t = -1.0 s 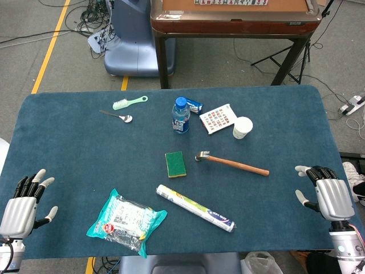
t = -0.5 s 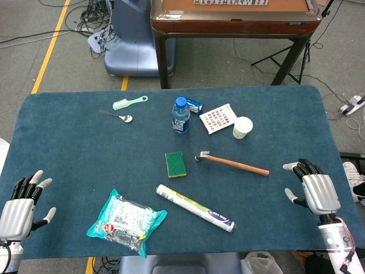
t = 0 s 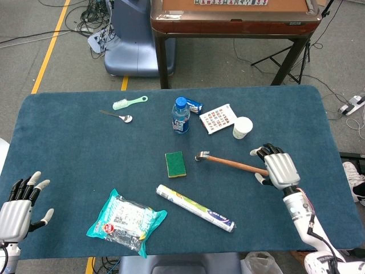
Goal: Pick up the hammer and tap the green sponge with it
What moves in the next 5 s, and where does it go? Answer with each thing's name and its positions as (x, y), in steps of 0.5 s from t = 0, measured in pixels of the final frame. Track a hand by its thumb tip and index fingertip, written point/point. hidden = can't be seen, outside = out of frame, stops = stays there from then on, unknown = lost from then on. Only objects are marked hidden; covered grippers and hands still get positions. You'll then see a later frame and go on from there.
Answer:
wooden-handled hammer: (231, 163) (231, 163) (231, 163) (231, 163) (231, 163) (231, 163) (232, 161) (233, 156) (228, 152) (222, 152) (214, 151)
right robot hand: (256, 175)/(251, 154) (234, 167)/(229, 149) (226, 167)/(221, 150) (219, 167)/(215, 152) (217, 165)/(214, 154) (218, 164)/(215, 155) (218, 162)/(215, 155) (218, 159)/(214, 153) (213, 156)/(208, 150) (205, 154)/(200, 148) (198, 155)/(192, 148)

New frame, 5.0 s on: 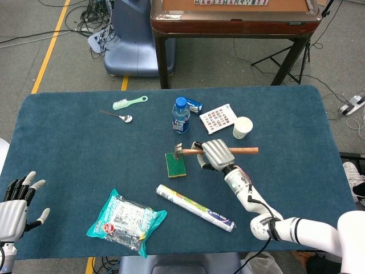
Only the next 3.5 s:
wooden-handled hammer: (214, 151) (209, 155) (206, 153) (209, 153) (211, 148) (222, 155) (217, 164) (219, 168)
right robot hand: (198, 155)/(192, 148) (194, 159)/(189, 152) (191, 157)/(184, 150) (194, 157)/(188, 150) (194, 151)/(188, 145) (206, 158)/(200, 151) (204, 166)/(196, 140) (235, 163)/(229, 135)

